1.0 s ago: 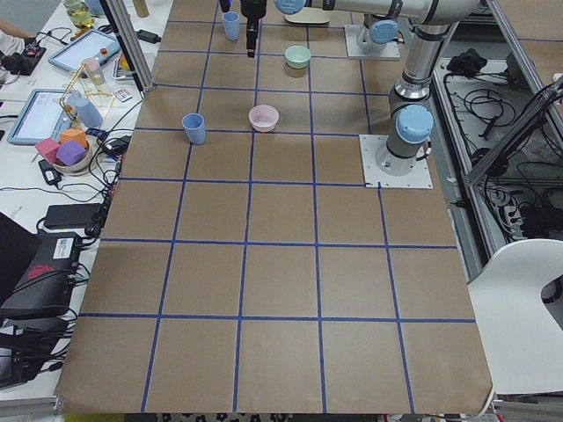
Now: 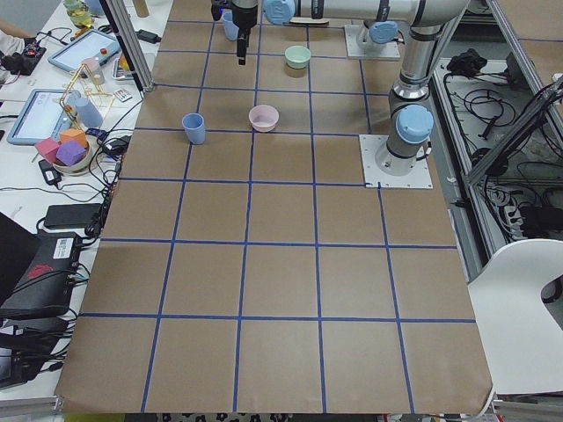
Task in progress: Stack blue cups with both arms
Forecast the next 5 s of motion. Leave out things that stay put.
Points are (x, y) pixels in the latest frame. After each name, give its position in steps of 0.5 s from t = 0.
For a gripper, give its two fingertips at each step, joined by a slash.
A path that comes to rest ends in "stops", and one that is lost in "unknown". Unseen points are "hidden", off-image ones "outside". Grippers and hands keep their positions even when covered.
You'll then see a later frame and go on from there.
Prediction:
blue cup: (194, 128) (194, 128) (194, 128) (194, 128) (206, 103) (223, 80) (247, 81) stops
right gripper: (242, 65)/(242, 61) (217, 92)/(218, 87) (192, 119)/(194, 114) (192, 122)/(193, 118) (205, 96)/(206, 93) (224, 72)/(225, 69) (246, 73)/(247, 69) (245, 65)/(245, 60) (248, 65)/(248, 60) (252, 67)/(252, 62) (255, 68)/(255, 63)

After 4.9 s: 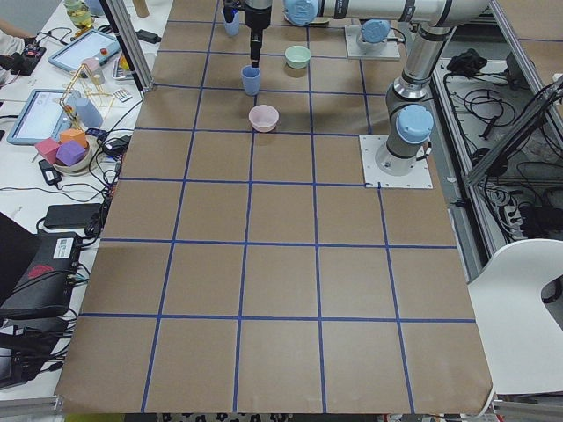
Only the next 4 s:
blue cup: (231, 22) (236, 22) (242, 31) (248, 46) (249, 55) (250, 61) (250, 66) stops
left gripper: (230, 13)/(228, 11) (235, 13)/(232, 11) (241, 22)/(238, 21) (246, 37)/(243, 35) (247, 46)/(244, 44) (247, 48)/(243, 45) (248, 50)/(241, 45) (248, 52)/(240, 45) outside

